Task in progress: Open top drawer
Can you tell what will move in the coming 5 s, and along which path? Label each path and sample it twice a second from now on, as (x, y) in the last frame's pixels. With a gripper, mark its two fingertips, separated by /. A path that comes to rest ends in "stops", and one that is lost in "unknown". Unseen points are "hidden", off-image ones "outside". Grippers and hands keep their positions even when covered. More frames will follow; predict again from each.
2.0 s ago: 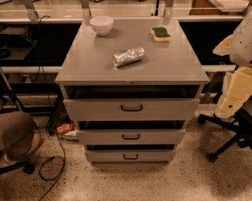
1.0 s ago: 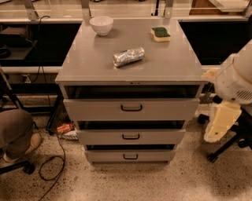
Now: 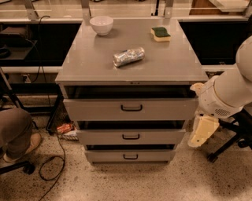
robot gripper with yellow fingers: (191, 88)/(191, 145) (184, 93)/(184, 147) (177, 99)/(178, 149) (172, 100)/(172, 147) (168, 93)/(167, 137) (167, 92)/(168, 136) (169, 90)/(172, 133) (170, 90)/(173, 129) (170, 95)/(170, 123) (170, 97)/(170, 117) (170, 98)/(170, 115)

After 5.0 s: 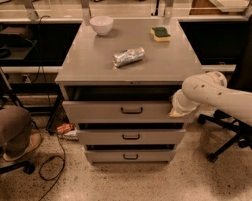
grey top drawer: (132, 106) (132, 109) (132, 111) (132, 114) (132, 117) (132, 120) (132, 121) (132, 121) (132, 121) (132, 121) (133, 124)
robot gripper with yellow fingers: (170, 98)/(170, 115) (172, 102)/(171, 120) (173, 108)/(172, 125) (174, 114)/(173, 131) (175, 119)/(174, 137) (176, 125)/(176, 143) (176, 126)/(176, 144) (176, 122)/(177, 151) (175, 118)/(179, 159) (176, 119)/(180, 164) (178, 128)/(182, 161)

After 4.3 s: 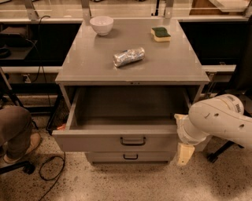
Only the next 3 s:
grey top drawer: (132, 121) (133, 123) (133, 126) stops
robot gripper with yellow fingers: (175, 115)/(180, 164) (177, 125)/(181, 162) (180, 134)/(182, 159) (182, 140)/(183, 157) (182, 141)/(183, 158) (183, 138)/(183, 157) (185, 130)/(185, 156)

